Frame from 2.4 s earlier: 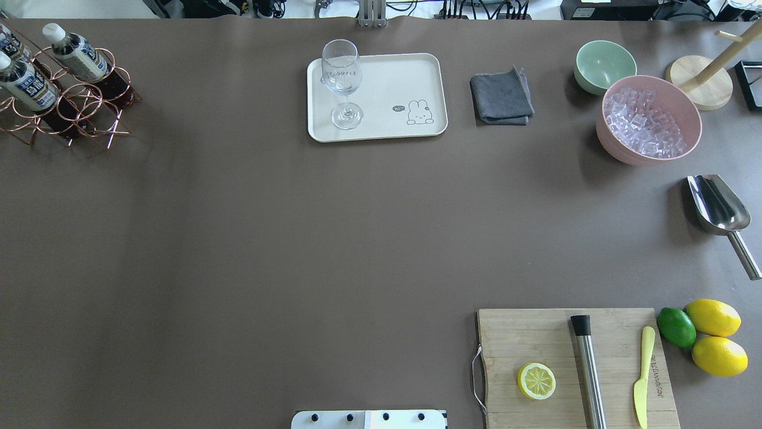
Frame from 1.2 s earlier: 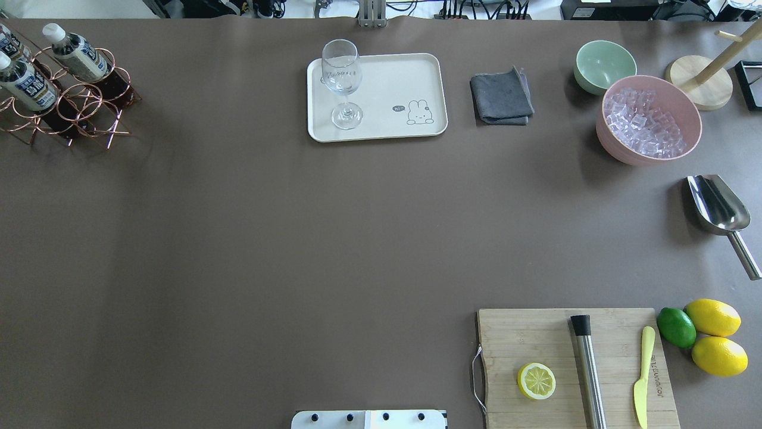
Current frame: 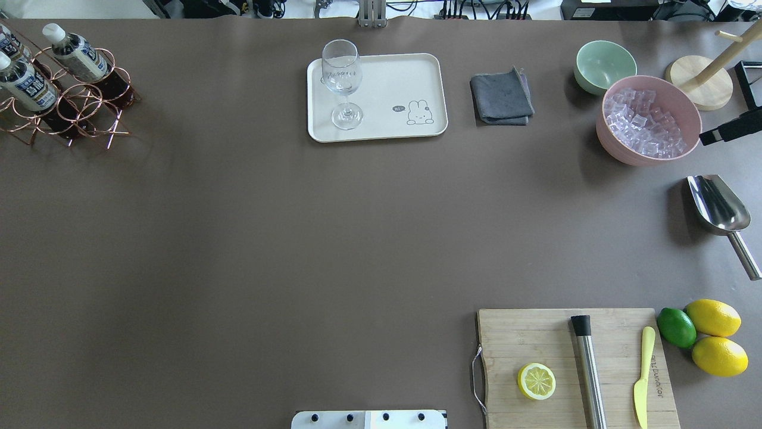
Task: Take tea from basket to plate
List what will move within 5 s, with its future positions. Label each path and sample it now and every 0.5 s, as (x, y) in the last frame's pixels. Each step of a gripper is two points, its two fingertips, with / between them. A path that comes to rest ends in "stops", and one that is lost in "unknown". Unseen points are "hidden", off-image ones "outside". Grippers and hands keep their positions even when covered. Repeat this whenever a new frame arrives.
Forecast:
copper wire basket: (57, 93) (57, 93) (57, 93) (57, 93) (57, 93) (57, 93) (57, 93) (49, 94) (43, 89) (169, 145) (293, 191)
tea bottle with white cap: (89, 64) (89, 64) (89, 64) (89, 64) (89, 64) (89, 64) (89, 64) (80, 66) (75, 57) (222, 114) (342, 149)
tea bottle with white cap: (38, 95) (38, 95) (38, 95) (38, 95) (38, 95) (38, 95) (37, 95) (26, 97) (17, 94) (163, 161) (292, 208)
tea bottle with white cap: (17, 57) (17, 57) (17, 57) (17, 57) (17, 57) (17, 57) (16, 58) (4, 62) hidden (136, 125) (235, 164)
robot's left gripper: outside outside outside outside outside outside outside outside outside (73, 63)/(75, 49) (245, 130)/(245, 116)
robot's right gripper: (710, 141)/(740, 127) (639, 143)/(667, 127) (614, 145)/(641, 127) (602, 132)/(631, 116) (598, 133)/(628, 117) (596, 134)/(625, 118) (593, 136)/(622, 120) (589, 135)/(619, 119) stops

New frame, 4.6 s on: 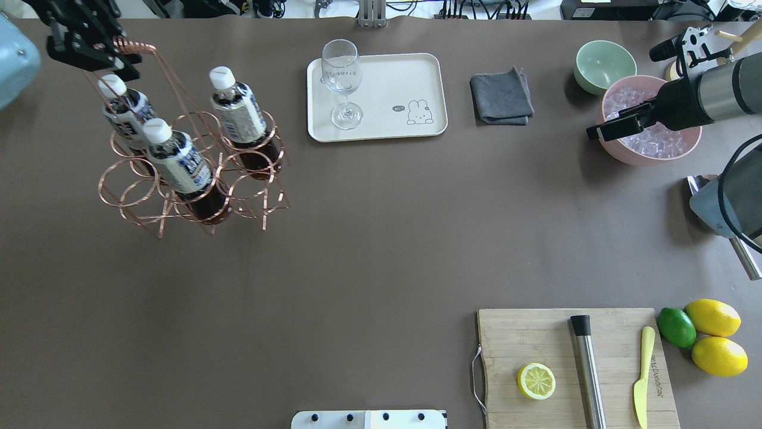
copper wire basket: (190, 155) (311, 197) (377, 250) (362, 268) (353, 256) (327, 258) (329, 260) (333, 262) stops
tea bottle with white cap: (246, 124) (359, 154) (420, 211) (407, 227) (393, 211) (369, 218) (369, 219) (373, 220) (376, 224) (369, 226) (374, 222)
tea bottle with white cap: (187, 172) (311, 215) (378, 268) (363, 285) (352, 270) (328, 276) (330, 278) (333, 279) (331, 283) (325, 286) (332, 283)
tea bottle with white cap: (136, 125) (253, 172) (317, 226) (306, 240) (293, 230) (270, 236) (271, 239) (276, 241) (276, 244) (269, 247) (276, 246)
robot's left gripper: (102, 73)/(103, 60) (268, 142)/(267, 128) (367, 205)/(364, 191) (355, 231)/(353, 217) (322, 217)/(319, 203) (316, 218)/(313, 203) (318, 220)/(316, 205) (315, 222)/(313, 207) (303, 228)/(301, 213) stops
robot's right gripper: (588, 134)/(617, 117) (586, 134)/(616, 118) (586, 133)/(616, 116) (581, 136)/(611, 119) (574, 131)/(604, 112) (556, 139)/(586, 120) (552, 132)/(580, 111) (524, 137)/(550, 113) (462, 175)/(484, 144) (405, 210)/(429, 174) (380, 225)/(407, 186)

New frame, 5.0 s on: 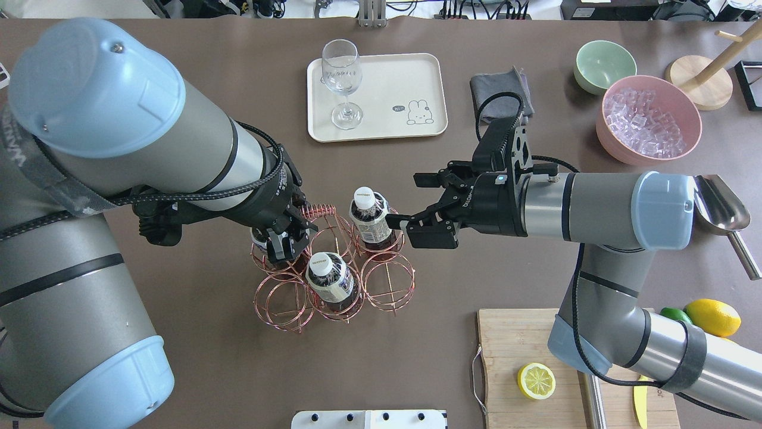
tea bottle with white cap: (374, 222) (375, 232) (375, 232) (375, 232) (375, 232) (375, 232) (375, 231) (375, 228) (377, 216) (382, 191) (395, 155)
robot's right gripper: (380, 224)/(407, 186) (374, 228)/(402, 188) (360, 243)/(390, 203) (357, 241)/(385, 203) (360, 232)/(388, 195) (357, 224)/(383, 192) (355, 220)/(378, 193) (361, 210)/(372, 196) (362, 196)/(374, 181) (367, 167)/(380, 152) (382, 119)/(396, 106)

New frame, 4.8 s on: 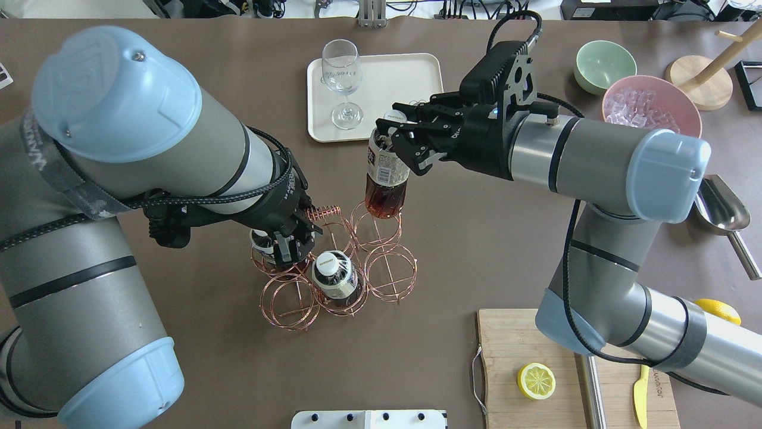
copper wire basket: (336, 265) (334, 265) (323, 256) (235, 181) (115, 161) (63, 155) (40, 144) (25, 127) (27, 94) (37, 65) (40, 73)
tea bottle with white cap: (387, 167) (412, 131) (432, 106) (462, 66) (462, 35) (445, 37) (435, 54) (430, 64) (426, 70) (420, 75) (418, 75)
tea bottle with white cap: (337, 279) (334, 281) (322, 271) (228, 197) (91, 169) (33, 161) (11, 151) (0, 136) (5, 102) (15, 69) (15, 77)
tea bottle with white cap: (274, 247) (274, 246) (263, 235) (176, 153) (58, 122) (6, 108) (2, 99) (0, 85) (0, 57) (0, 31) (0, 41)
robot's left gripper: (307, 232)/(305, 217) (305, 231)/(303, 216) (265, 194)/(263, 179) (92, 95)/(93, 79) outside outside outside outside outside outside outside
robot's right gripper: (376, 134)/(390, 120) (404, 85)/(418, 73) (448, 41)/(462, 31) (471, 1)/outside outside outside (428, 22)/(444, 18) (425, 28)/(441, 24) (421, 36)/(436, 32) (415, 38)/(432, 34) (401, 42)/(445, 31)

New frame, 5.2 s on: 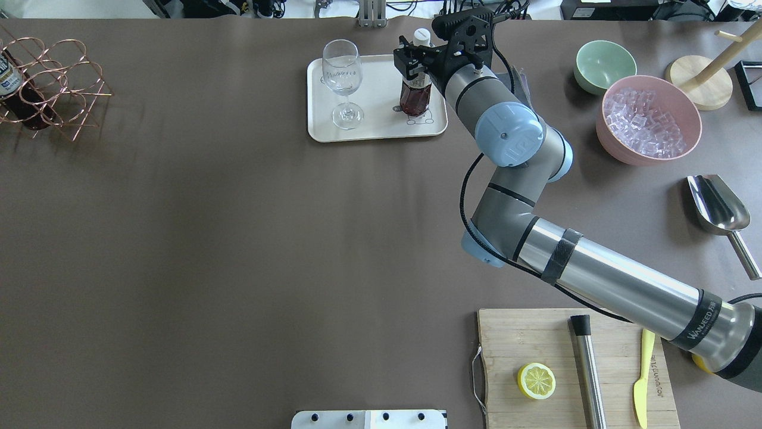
copper wire basket: (38, 83) (48, 70) (50, 77) stops
tea bottle with white cap: (12, 88) (26, 72) (23, 83) stops
tea bottle with white cap: (0, 52) (1, 34) (2, 50) stops
robot's right gripper: (402, 40)/(447, 28) (435, 21)/(478, 8) (506, 36)/(543, 24) (579, 76)/(612, 71) (642, 113)/(675, 117) (686, 123)/(725, 129) (737, 127)/outside outside outside outside outside

